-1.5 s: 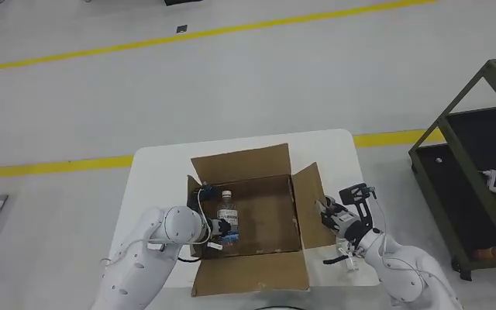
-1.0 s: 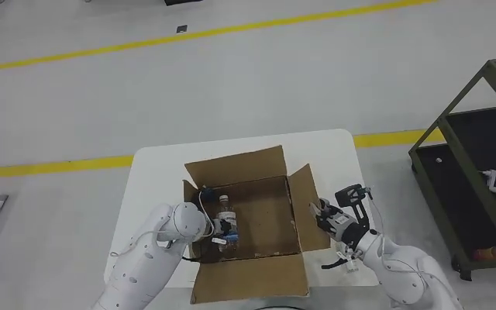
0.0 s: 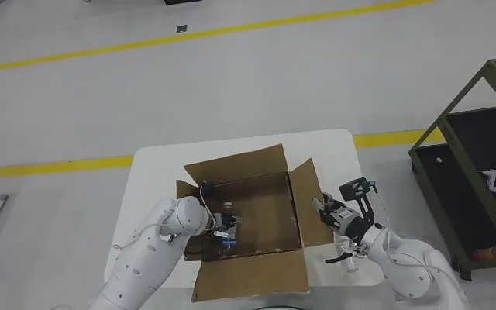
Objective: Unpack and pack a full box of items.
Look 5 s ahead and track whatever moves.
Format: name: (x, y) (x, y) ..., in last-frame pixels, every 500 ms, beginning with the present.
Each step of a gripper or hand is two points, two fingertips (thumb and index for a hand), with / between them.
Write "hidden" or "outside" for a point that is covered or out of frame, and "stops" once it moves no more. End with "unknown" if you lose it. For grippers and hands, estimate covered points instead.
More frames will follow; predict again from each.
robot's left gripper: (207, 230)/(244, 221) (212, 221)/(252, 226) (206, 203)/(247, 218) (205, 208)/(244, 228) stops
robot's right gripper: (311, 200)/(311, 200) (308, 199)/(330, 192) (350, 201)/(393, 192) (360, 218)/(378, 212) (361, 227)/(361, 226) (346, 242)/(346, 241) (349, 245)/(349, 245) (344, 253)/(359, 245) (339, 255)/(357, 247) (337, 256)/(356, 249) (335, 257)/(354, 250)

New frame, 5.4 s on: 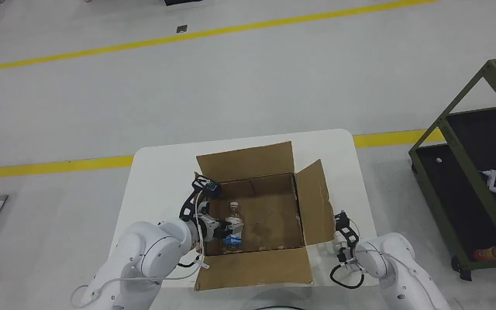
small white spray bottle: (345, 251) (345, 251) (333, 237) (321, 223) (309, 209) (300, 210) (290, 211) (284, 210) (279, 208) (266, 208) (256, 214)
robot's left gripper: (205, 208)/(244, 228) (205, 208)/(244, 228) (205, 208)/(244, 228) (179, 186)/(225, 205) (163, 186)/(210, 200) (163, 186)/(210, 200) (145, 189)/(194, 198) (139, 195)/(188, 200) (127, 201)/(177, 202) stops
robot's right gripper: (335, 258)/(353, 251) (338, 257)/(350, 252) (345, 230)/(356, 227) (347, 211)/(357, 206) (303, 217)/(313, 208) (301, 218)/(311, 208) (288, 224)/(298, 214) (276, 214)/(286, 207) (276, 214)/(286, 207) (257, 208)/(268, 202) (251, 217)/(261, 213)

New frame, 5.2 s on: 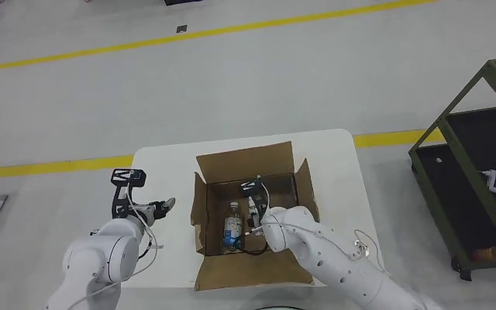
small white spray bottle: (255, 216) (254, 222) (253, 226) stops
robot's left gripper: (127, 200)/(177, 201) (111, 203)/(162, 201) stops
robot's right gripper: (250, 218)/(261, 215) (250, 225)/(260, 221) (245, 228)/(256, 227) (243, 229)/(255, 227) (238, 228)/(256, 225) (231, 222)/(249, 217) (261, 200)/(261, 200) (319, 190)/(319, 190) (370, 241)/(371, 241) (367, 256)/(368, 255) (362, 252)/(362, 251)

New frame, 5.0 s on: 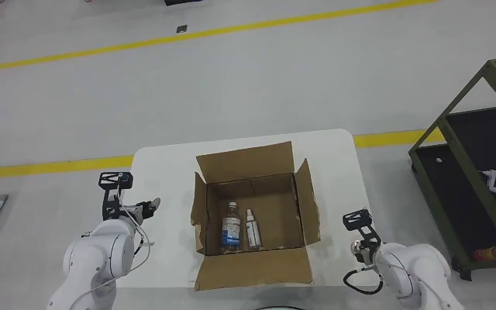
round metal flange: (360, 249) (360, 249) (360, 249) (360, 249) (359, 249) (359, 249) (358, 249) (359, 248) (366, 223) (351, 198) (335, 192)
robot's right gripper: (362, 252)/(362, 251) (367, 243)/(368, 242) (360, 250)/(376, 242) (357, 252)/(373, 244) (356, 252)/(370, 245) (355, 254)/(368, 246) (354, 255)/(366, 248) (357, 252)/(364, 248) (362, 227)/(370, 224) (348, 203)/(356, 198) (316, 196)/(324, 190)

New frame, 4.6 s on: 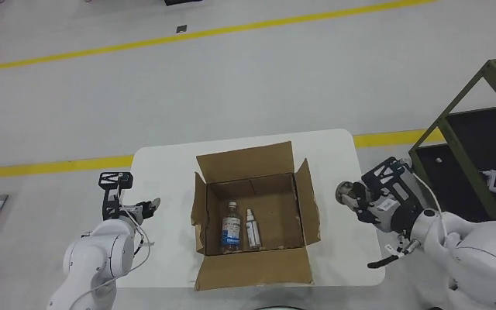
round metal flange: (346, 193) (332, 192) (317, 192) (287, 194) (267, 200) hidden hidden hidden hidden (267, 218) (267, 218)
robot's left gripper: (111, 203)/(161, 201) (111, 203)/(161, 201) (107, 206)/(158, 203) (97, 208)/(149, 201) stops
robot's right gripper: (342, 198)/(350, 192) (313, 199)/(322, 193) (312, 200)/(321, 194) (276, 193)/(284, 186) (263, 210)/(270, 204) (262, 221)/(269, 217) (261, 221)/(269, 215) (252, 214)/(265, 206) (275, 173)/(275, 173) (328, 187)/(329, 186) (341, 196)/(342, 196)

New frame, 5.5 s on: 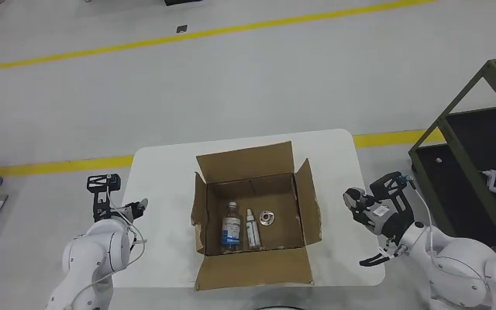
robot's left gripper: (97, 208)/(149, 201) (99, 208)/(148, 201) (124, 203)/(126, 202) (106, 206)/(142, 201) (97, 208)/(149, 201) (97, 208)/(148, 201) (145, 201)/(165, 206) (163, 203)/(163, 203) (180, 206)/(181, 206) (212, 204)/(212, 204) (223, 212)/(223, 212)
robot's right gripper: (341, 196)/(342, 196) (341, 196)/(342, 196) (341, 196)/(342, 196) (338, 193)/(339, 192) (316, 189)/(316, 189) (311, 189)/(311, 189) (292, 193)/(293, 193) (281, 206)/(282, 205) (284, 197)/(284, 197) (331, 178)/(331, 178) (329, 173)/(330, 173)

